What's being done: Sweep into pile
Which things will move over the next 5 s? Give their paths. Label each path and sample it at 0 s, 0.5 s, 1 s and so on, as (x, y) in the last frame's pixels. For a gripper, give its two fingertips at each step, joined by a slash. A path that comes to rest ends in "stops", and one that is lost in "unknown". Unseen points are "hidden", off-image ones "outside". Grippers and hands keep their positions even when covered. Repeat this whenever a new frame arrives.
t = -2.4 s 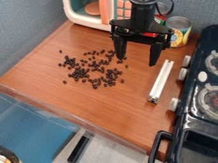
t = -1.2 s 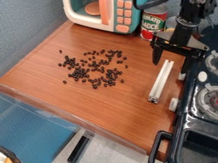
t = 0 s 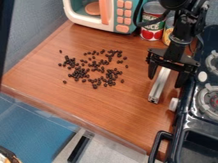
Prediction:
silver aluminium bar: (161, 81) (161, 81) (161, 81) (142, 78) (124, 76) (101, 69) (81, 60) (83, 43) (100, 37) (123, 54) (136, 60)
dark coffee beans: (94, 68) (94, 68) (94, 68) (94, 68) (93, 68) (86, 67) (79, 66) stops
black robot gripper: (151, 79)/(177, 88) (152, 83)/(168, 89) (153, 84)/(167, 89) (135, 82)/(148, 86) (117, 79)/(129, 82) (94, 72)/(105, 75) (74, 63)/(85, 65) (77, 47)/(89, 48) (94, 41)/(106, 42) (117, 59)/(129, 60) (129, 65)/(142, 66)

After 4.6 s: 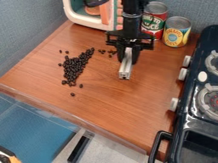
silver aluminium bar: (128, 58) (138, 60) (141, 61) (126, 59) (110, 56) (95, 54) (85, 49) (99, 42) (122, 59) (125, 79) (111, 82)
black robot gripper: (121, 62)/(134, 64) (131, 65)/(144, 67) (134, 65)/(147, 67) (119, 63)/(132, 63) (105, 61)/(117, 59) (90, 59)/(101, 56) (81, 55)/(92, 50) (94, 49)/(106, 44) (116, 64)/(129, 64) (118, 81)/(130, 87) (104, 83)/(115, 89)

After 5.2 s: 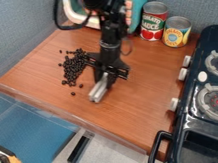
silver aluminium bar: (105, 81) (88, 72) (85, 65) (89, 60) (97, 68) (86, 79) (80, 79) (93, 82) (90, 90) (86, 77) (76, 68)
dark coffee beans: (75, 66) (75, 66) (75, 66) (75, 66) (75, 66) (75, 66) (75, 66) (75, 66) (75, 66) (75, 65) (71, 61)
black robot gripper: (98, 83)/(109, 88) (82, 74)/(92, 79) (79, 66)/(89, 71) (83, 60)/(92, 66) (89, 69)/(97, 76) (79, 79)/(85, 87) (72, 79)/(78, 87) (85, 83)/(91, 91) (82, 90)/(88, 98) (79, 77)/(85, 84) (69, 68)/(75, 75)

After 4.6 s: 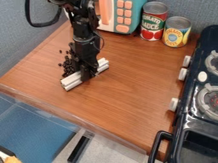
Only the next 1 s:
silver aluminium bar: (85, 74) (76, 67) (73, 62)
dark coffee beans: (75, 64) (70, 61) (67, 58)
black robot gripper: (78, 74)/(84, 81) (69, 67)/(75, 74) (66, 63)/(72, 69)

